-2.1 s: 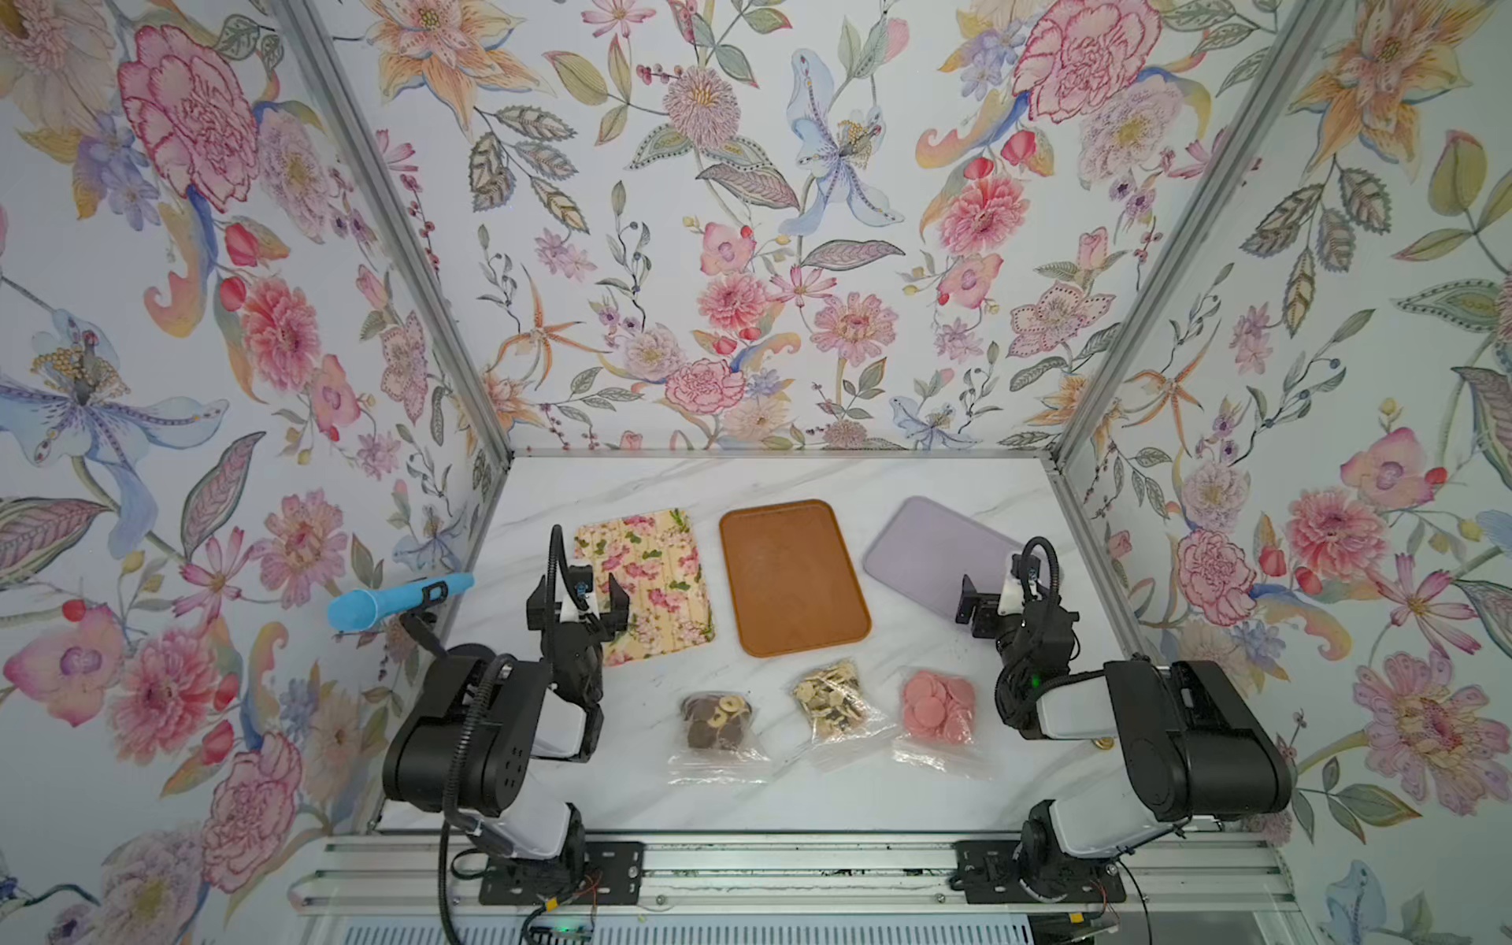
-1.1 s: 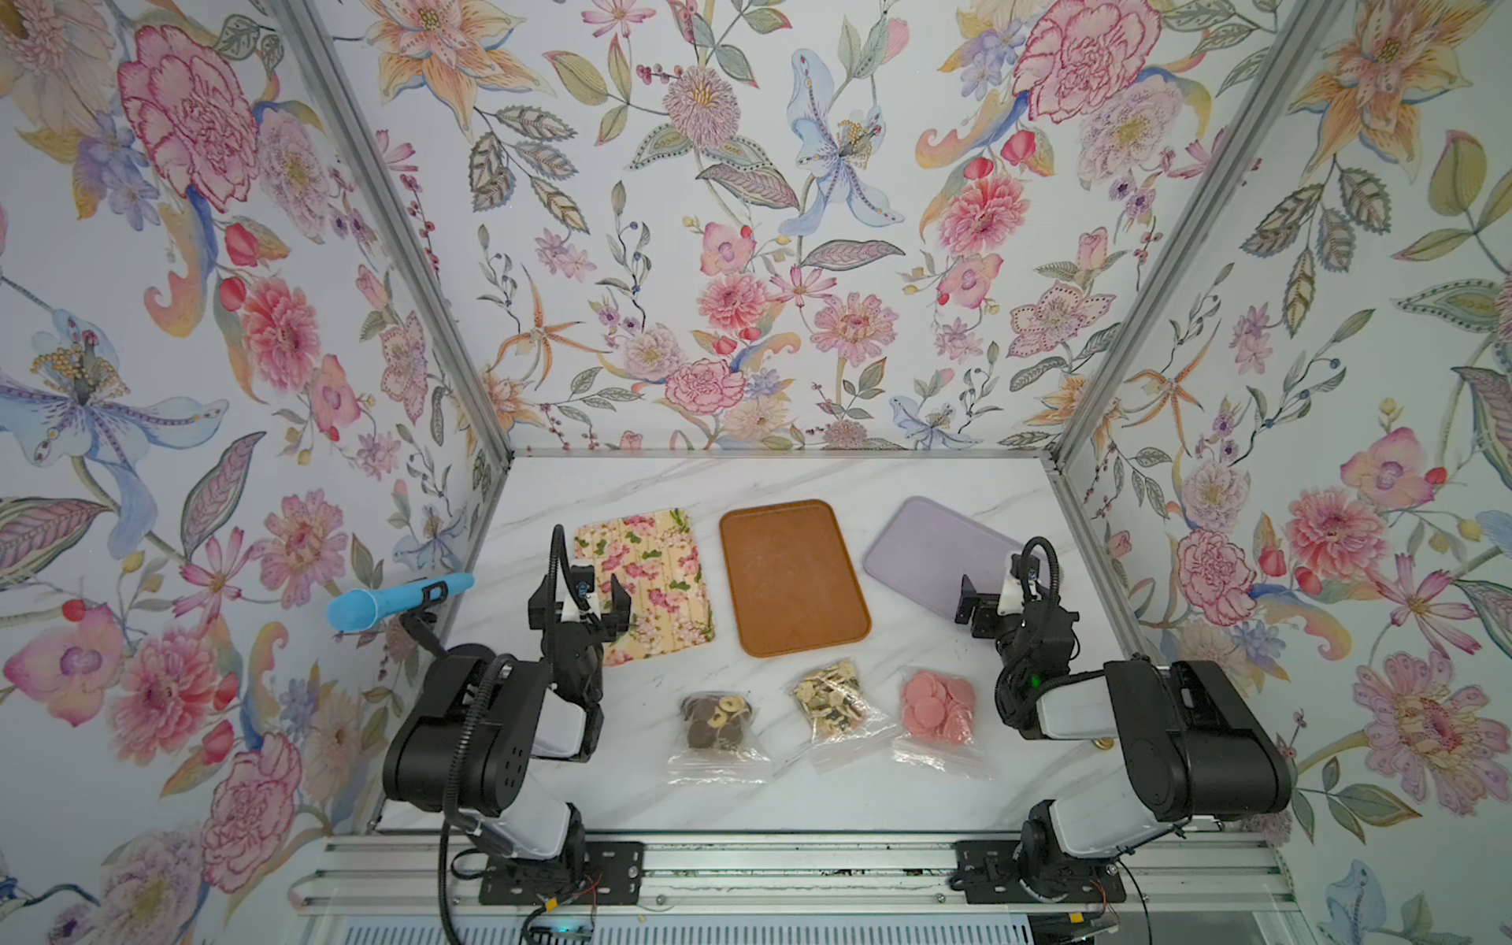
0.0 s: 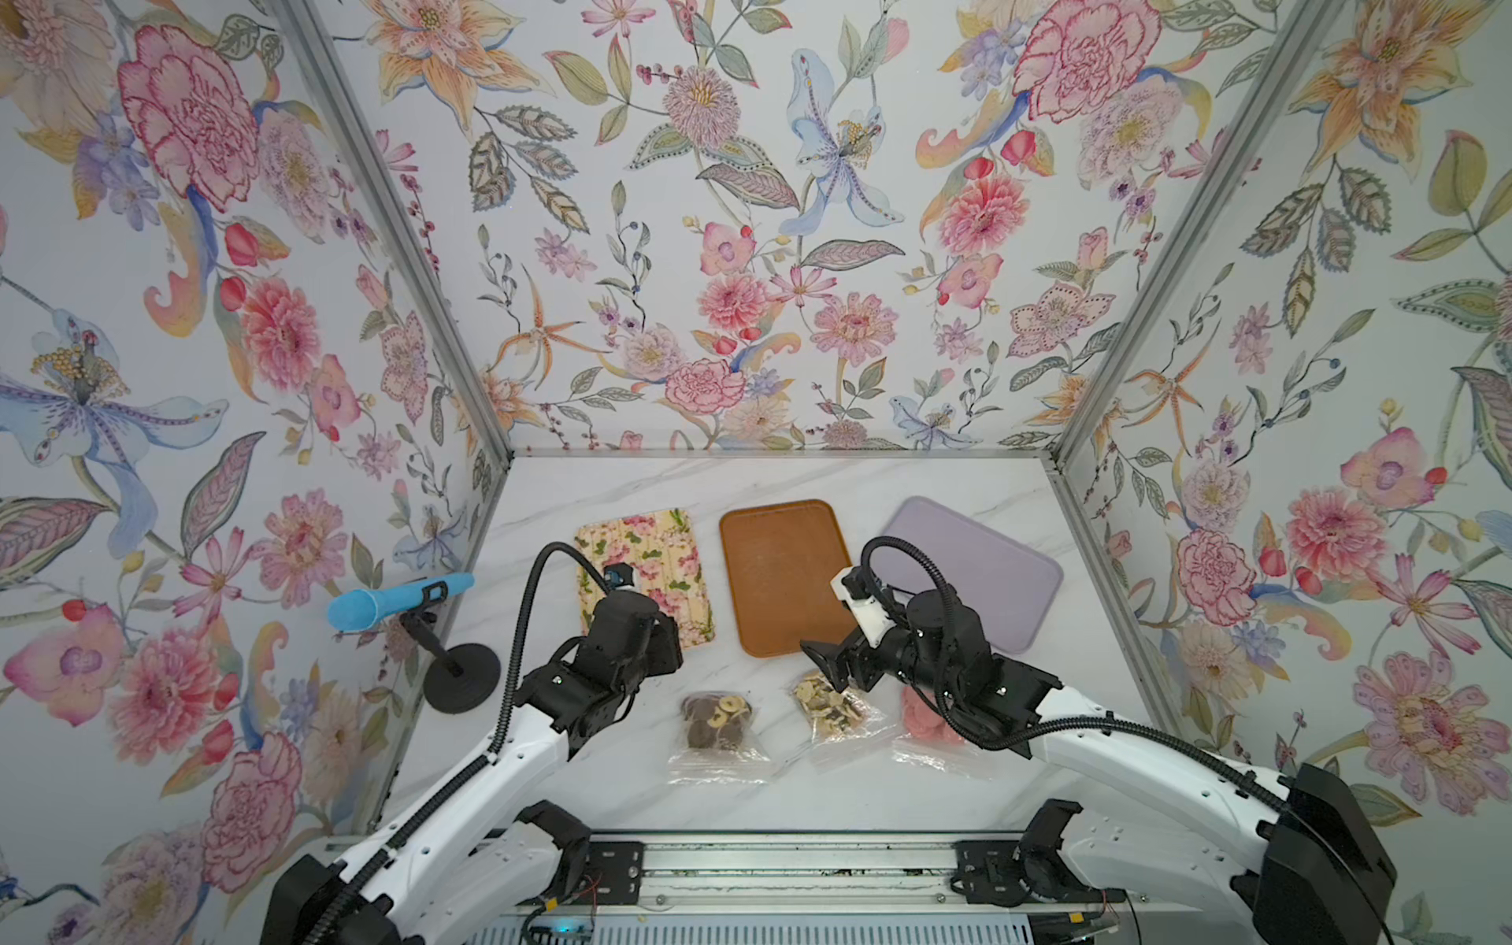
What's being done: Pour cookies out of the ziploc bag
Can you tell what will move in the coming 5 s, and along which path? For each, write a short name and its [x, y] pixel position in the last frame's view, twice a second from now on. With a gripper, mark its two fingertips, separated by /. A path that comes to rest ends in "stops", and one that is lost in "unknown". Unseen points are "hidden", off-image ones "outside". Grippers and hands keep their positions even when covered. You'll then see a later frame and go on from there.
ziploc bag of brown and beige cookies: [718, 735] [718, 735] [718, 735] [708, 718] [695, 698] [687, 687] stops
robot's left gripper: [638, 635]/[676, 628] [658, 756]/[696, 747] [679, 758]/[680, 757] [655, 685]/[656, 685] [665, 636]/[677, 636] [608, 634]/[637, 628] [628, 691]/[653, 679] [657, 675]/[659, 674] [658, 658]/[659, 657] stops
robot's right gripper: [802, 644]/[842, 604] [751, 737]/[778, 694] [742, 748]/[767, 707] [738, 724]/[766, 685] [714, 693]/[744, 652] [705, 680]/[732, 635] [694, 681]/[719, 633] [692, 685]/[716, 636] [689, 675]/[709, 625] [679, 693]/[691, 645] [671, 687]/[680, 649]

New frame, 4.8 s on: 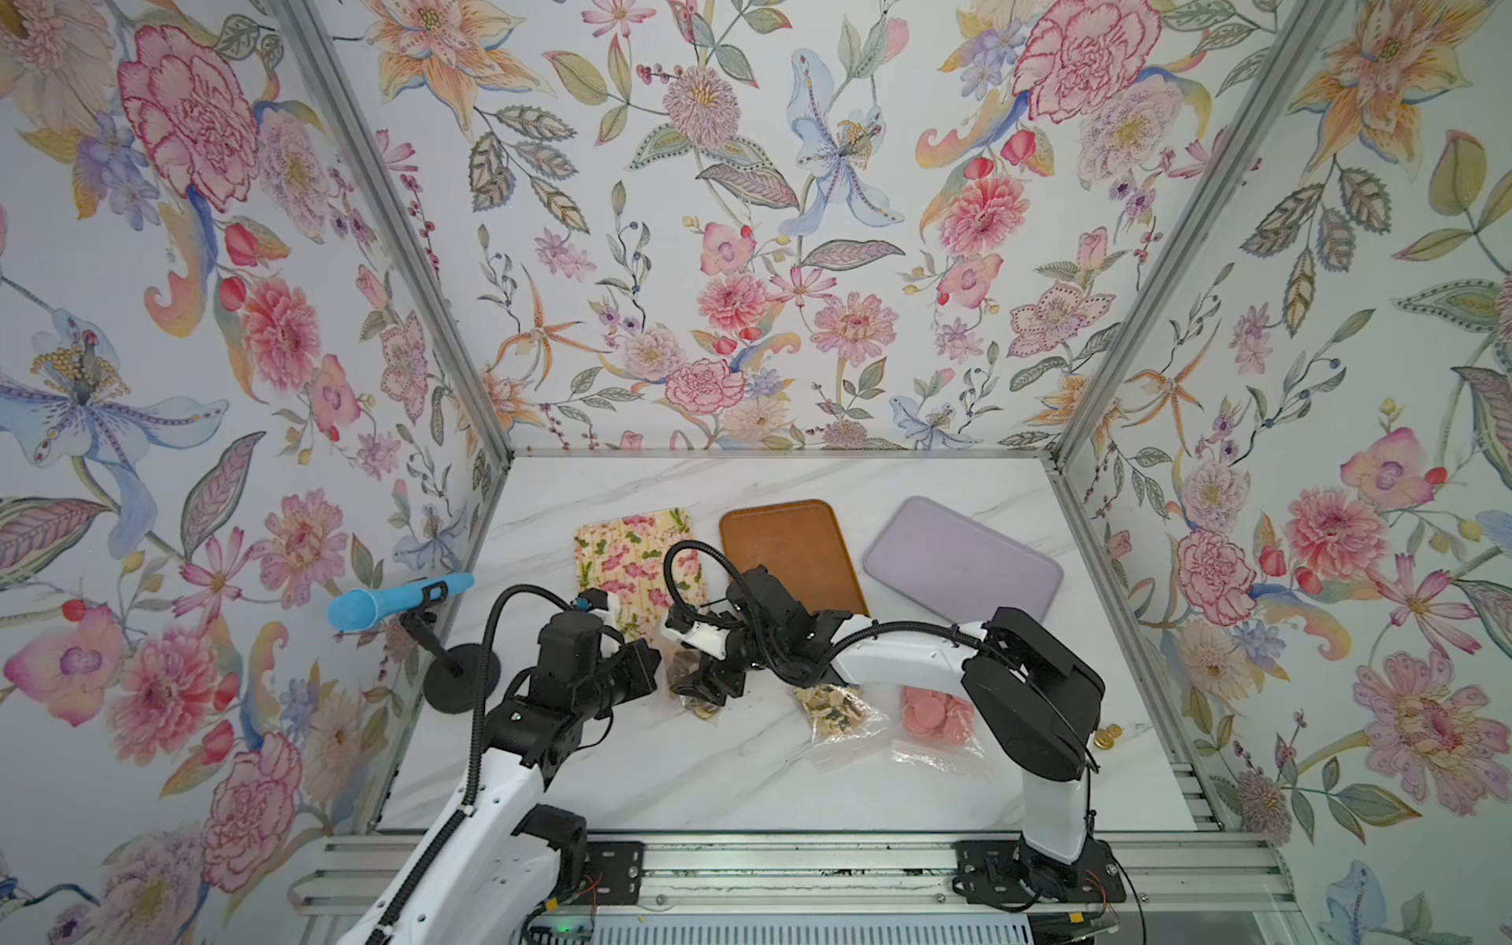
ziploc bag of brown and beige cookies: [688, 680] [688, 680] [688, 680] [688, 680] [692, 682] [694, 681] [701, 691] [750, 700] stops
robot's left gripper: [658, 656]/[658, 656] [658, 656]/[658, 656] [658, 656]/[658, 656] [658, 656]/[658, 656] [647, 666]/[668, 659] [654, 672]/[655, 672] [705, 658]/[706, 658] [721, 676]/[722, 676] stops
robot's right gripper: [673, 689]/[683, 647] [672, 693]/[679, 658] [671, 680]/[674, 665] [677, 666]/[677, 666] [683, 672]/[688, 654] [692, 667]/[699, 645] [736, 676]/[751, 639] [757, 718]/[775, 669] [734, 711]/[751, 662] [727, 698]/[736, 669] [729, 686]/[732, 678]

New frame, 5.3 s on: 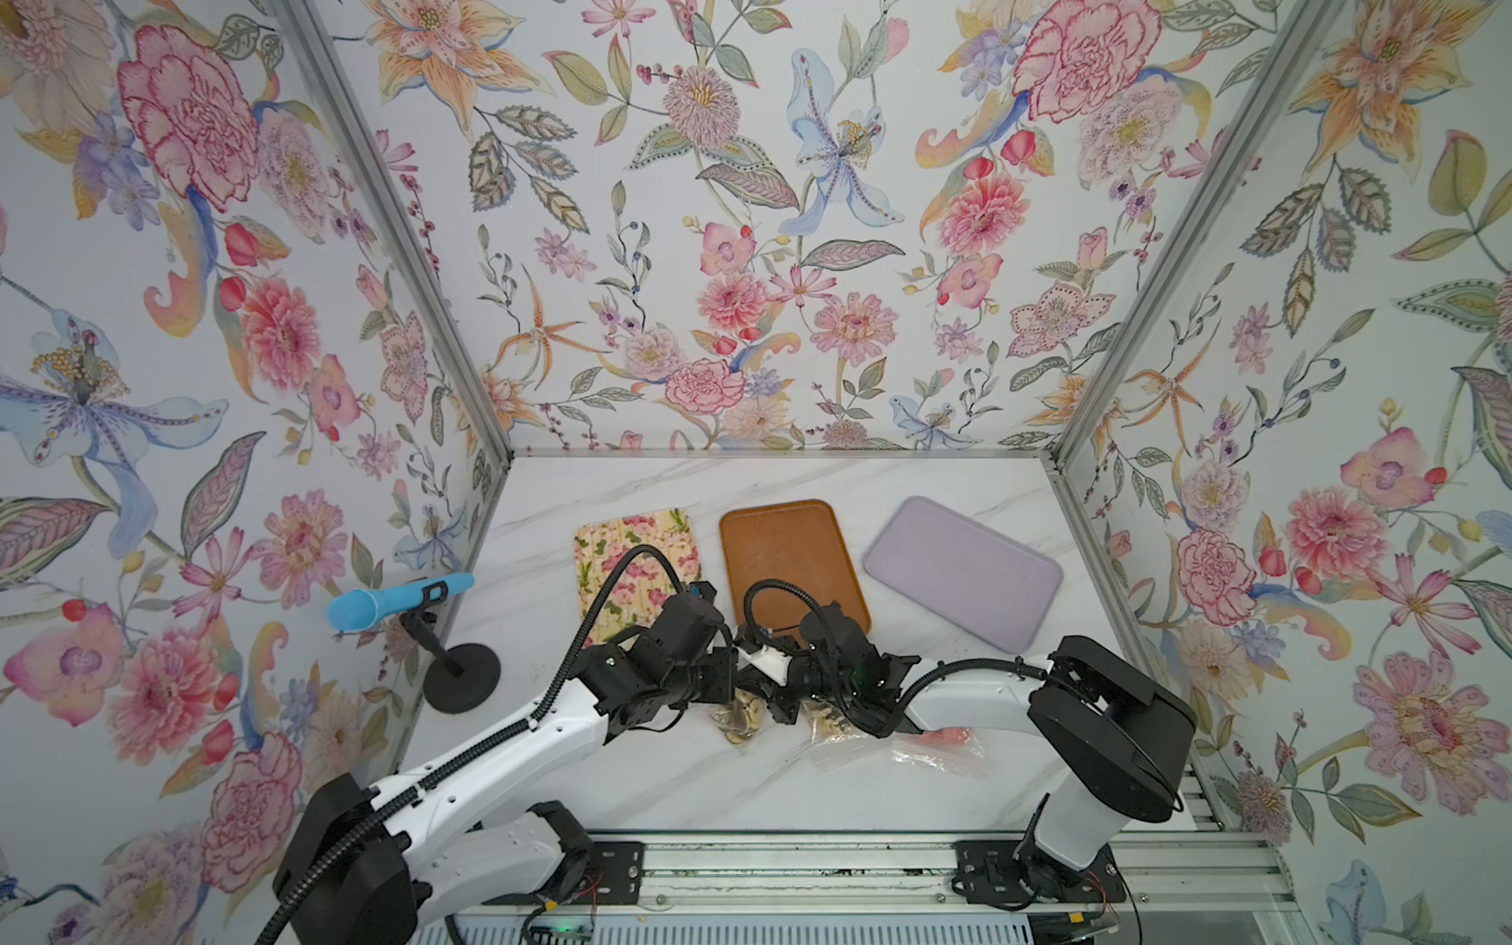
ziploc bag of brown and beige cookies: [742, 702] [745, 708] [755, 707] [763, 693] [764, 686] [770, 691] [774, 692] [774, 691] [768, 688] stops
robot's left gripper: [732, 672]/[733, 672] [697, 640]/[726, 644] [714, 659]/[738, 669] [735, 677]/[759, 693] [730, 663]/[752, 677] [749, 666]/[772, 686] [759, 670]/[770, 680] [762, 672]/[762, 672] [753, 672]/[753, 673] [742, 670]/[742, 670] [741, 669]/[742, 670]
robot's right gripper: [730, 682]/[730, 681] [758, 696]/[758, 696] [756, 695]/[756, 695] [761, 668]/[761, 668] [769, 674]/[769, 674] [767, 673]/[767, 672] [767, 670]/[767, 669] [772, 663]/[772, 662] [778, 662]/[778, 662] [788, 660]/[788, 660] [789, 652]/[789, 651]

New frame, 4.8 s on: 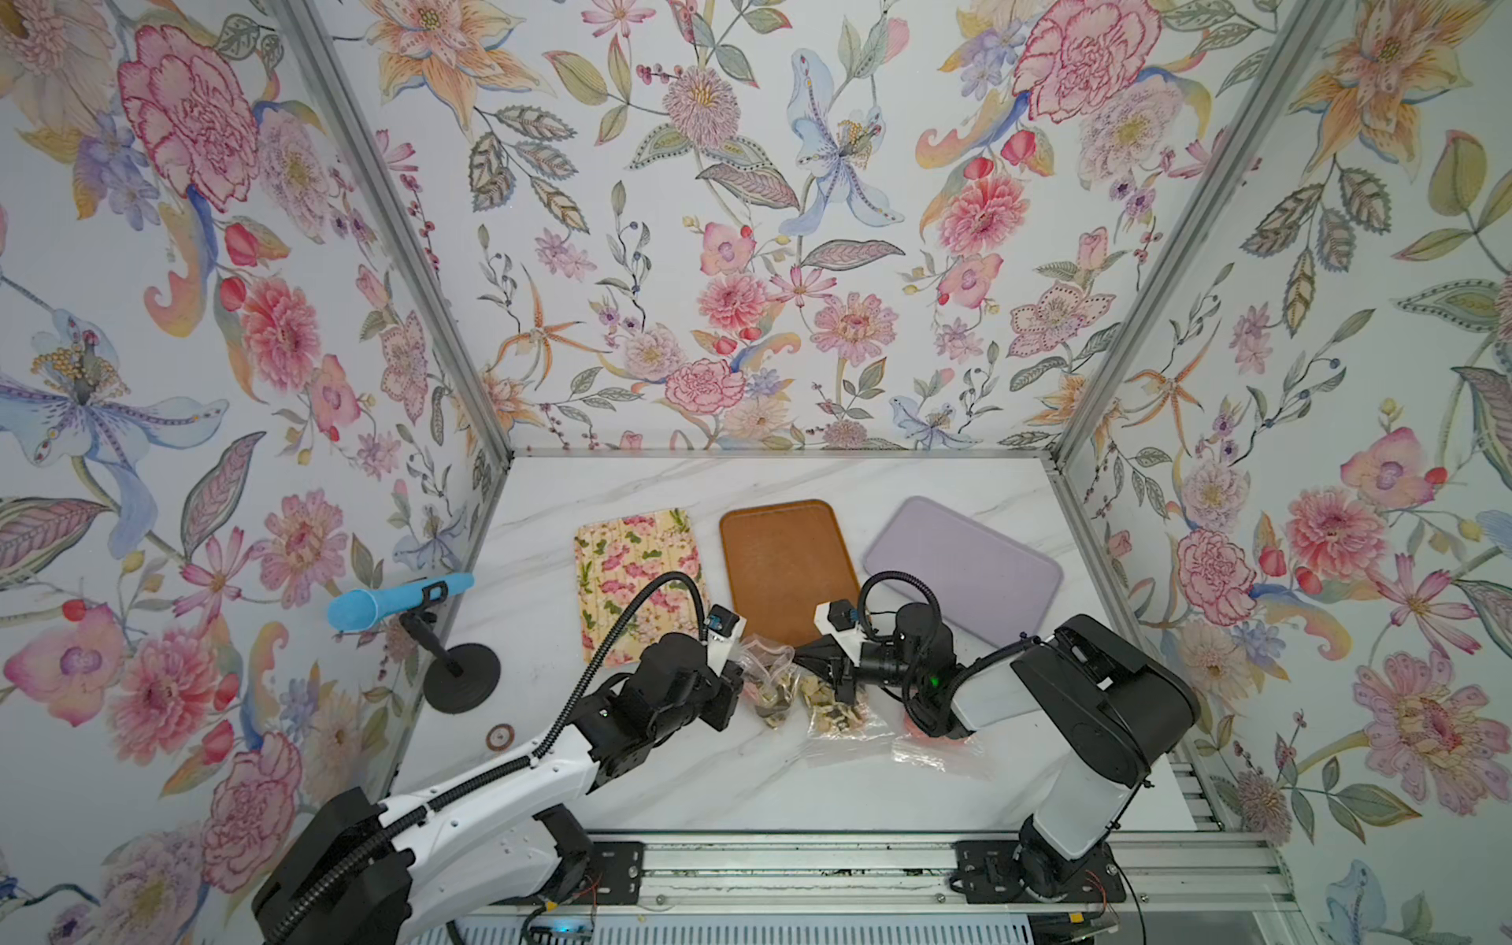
robot's right gripper: [789, 654]/[789, 654] [792, 649]/[793, 645] [787, 642]/[794, 624] [766, 644]/[773, 630] [766, 658]/[766, 658] [783, 629]/[783, 629] [784, 625]/[790, 616] [774, 660]/[780, 643] [754, 683]/[759, 664] [747, 664]/[752, 650] [742, 664]/[742, 664]

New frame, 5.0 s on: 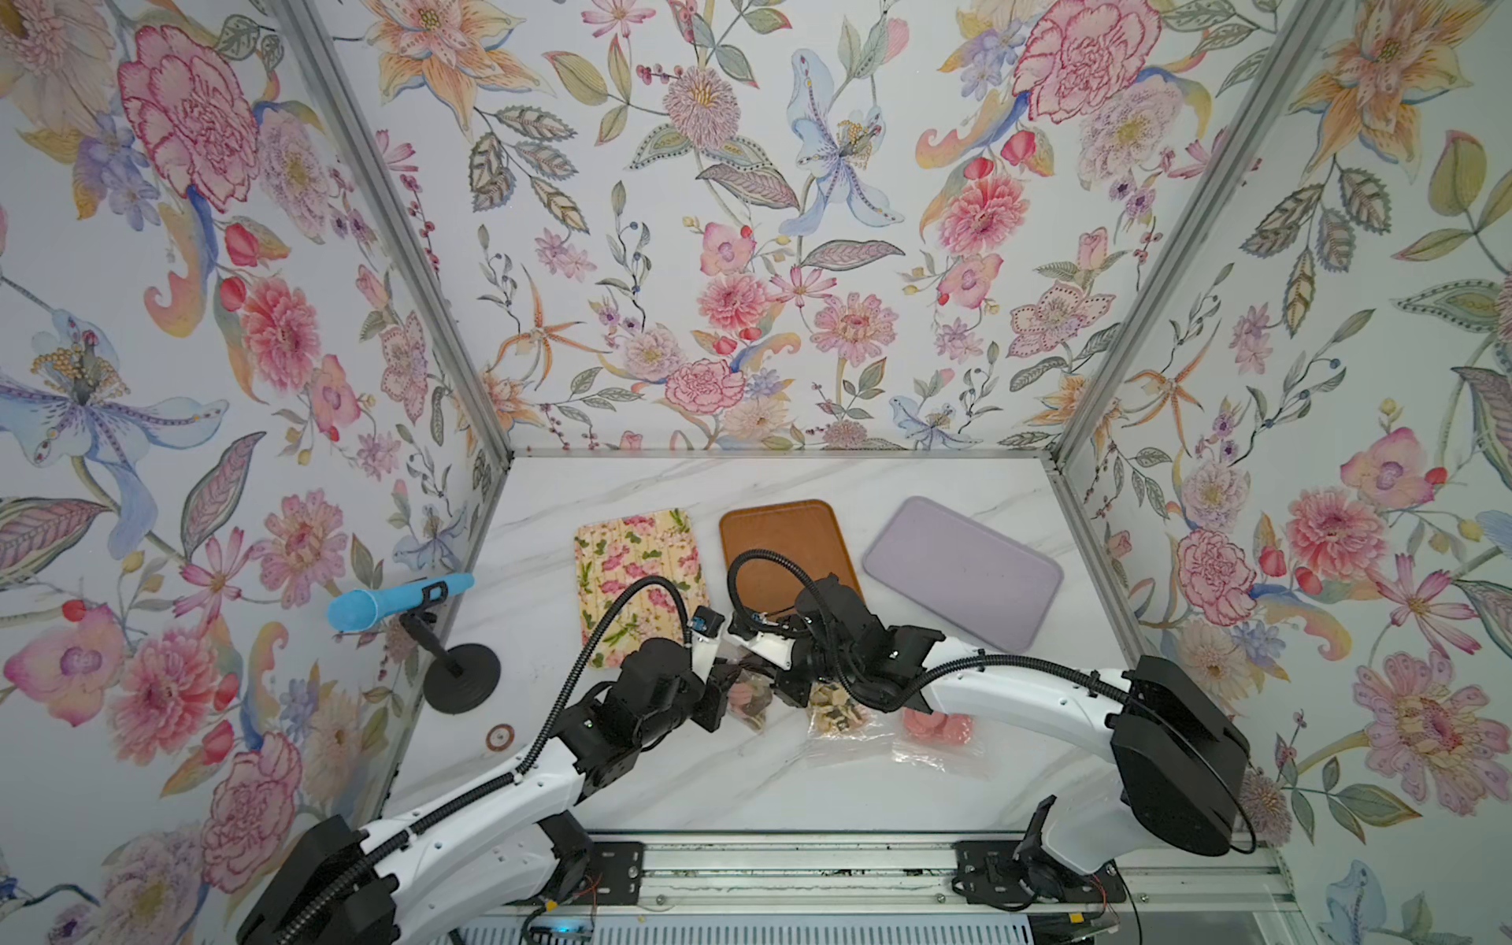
ziploc bag of brown and beige cookies: [747, 685] [707, 652] [659, 610] [643, 575] [636, 578] [641, 585] [644, 588] [647, 587] [651, 584] [656, 581] [662, 578]
robot's left gripper: [730, 665]/[741, 671] [694, 637]/[724, 649] [603, 587]/[637, 581] [600, 586]/[624, 573] [597, 598]/[621, 584] [605, 605]/[626, 594] [624, 616]/[642, 605] [625, 628]/[640, 617] [637, 620]/[649, 611] [645, 604]/[651, 597] [637, 602]/[648, 594]
robot's right gripper: [742, 664]/[742, 664] [725, 643]/[725, 642] [658, 568]/[658, 568] [645, 527]/[645, 527] [635, 534]/[635, 534] [679, 568]/[679, 568] [678, 556]/[678, 556] stops

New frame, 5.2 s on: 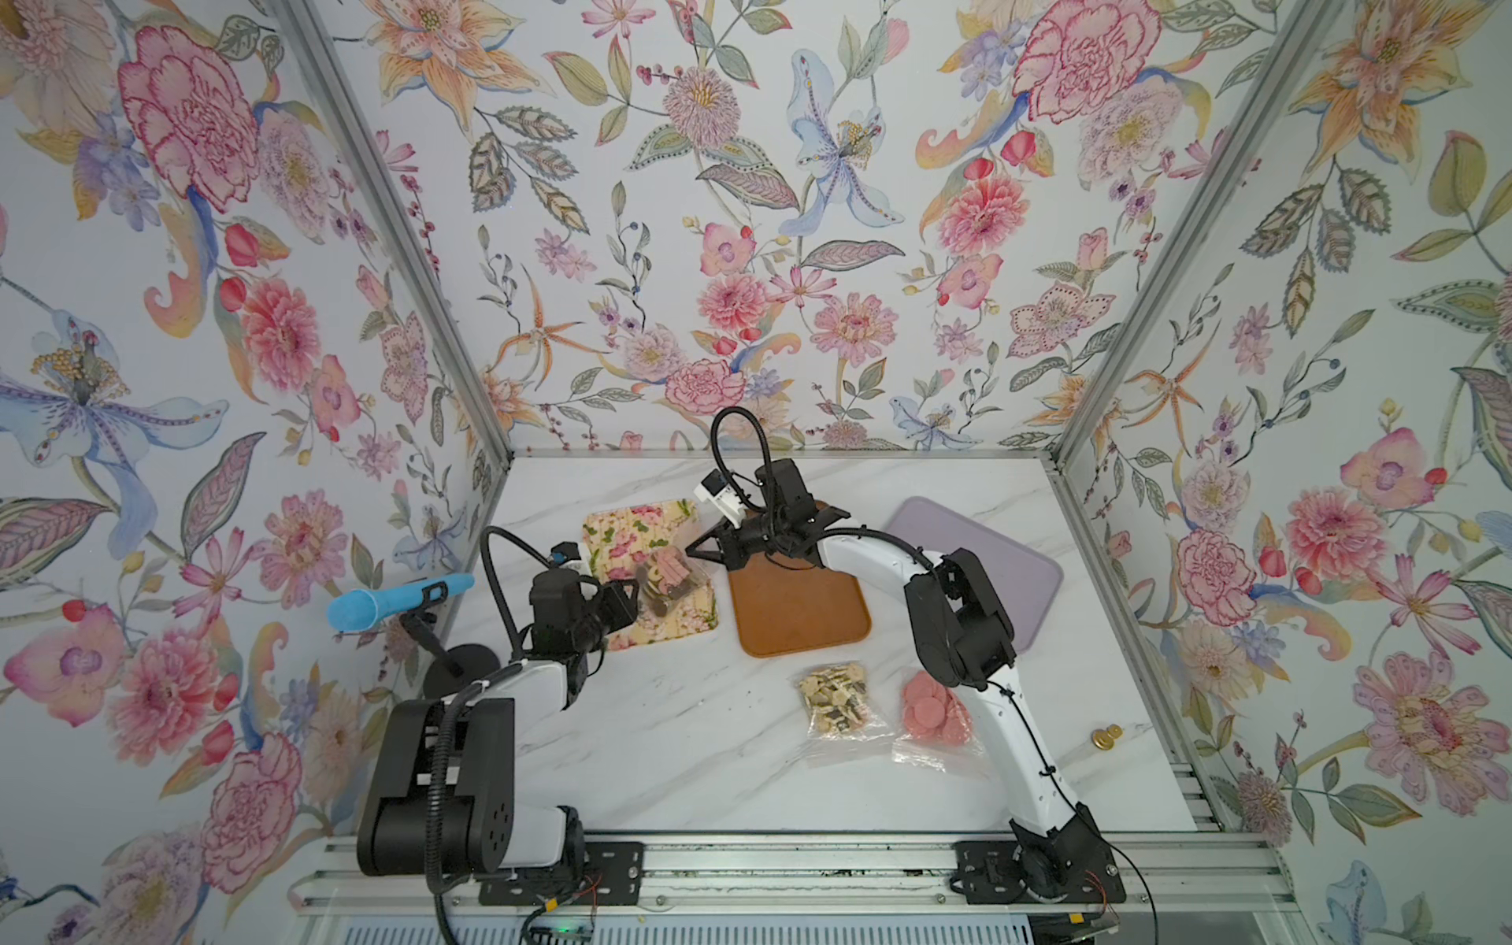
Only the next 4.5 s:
ziploc bag of brown and beige cookies: [664, 576] [667, 575] [654, 573] [635, 573] [635, 579] stops
robot's left gripper: [621, 592]/[637, 585] [604, 631]/[625, 622] [596, 665]/[619, 655] [588, 649]/[611, 637] [591, 653]/[613, 641] [596, 656]/[616, 646] [609, 651]/[625, 643] [615, 653]/[631, 646] [618, 644]/[632, 637] [624, 641]/[627, 639]
robot's right gripper: [686, 551]/[686, 551] [685, 563]/[685, 562] [671, 563]/[671, 563] [604, 558]/[604, 558] [631, 570]/[631, 570] [669, 563]/[670, 563] stops

